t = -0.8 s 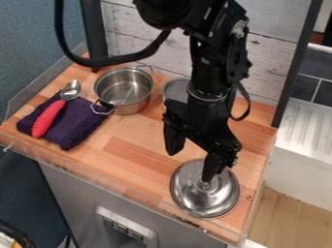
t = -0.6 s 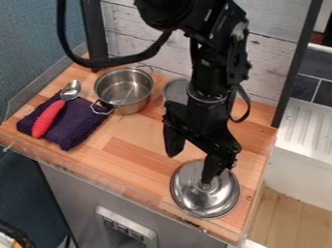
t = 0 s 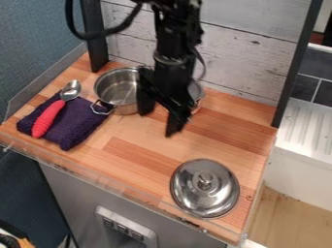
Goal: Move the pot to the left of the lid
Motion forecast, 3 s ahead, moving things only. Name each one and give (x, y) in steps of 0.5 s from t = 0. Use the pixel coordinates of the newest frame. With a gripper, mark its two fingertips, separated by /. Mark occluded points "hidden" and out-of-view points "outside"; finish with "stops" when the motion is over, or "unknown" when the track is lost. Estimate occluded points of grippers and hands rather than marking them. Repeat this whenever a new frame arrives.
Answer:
silver pot: (123, 91) (123, 91) (123, 91) (126, 91) (125, 90) (135, 118) (134, 133)
black robot gripper: (144, 114)/(169, 136) (139, 105)/(162, 125) (138, 100)/(155, 118) (141, 106)/(147, 112) (145, 108)/(149, 112) (158, 139)/(163, 143) (155, 154)/(160, 159)

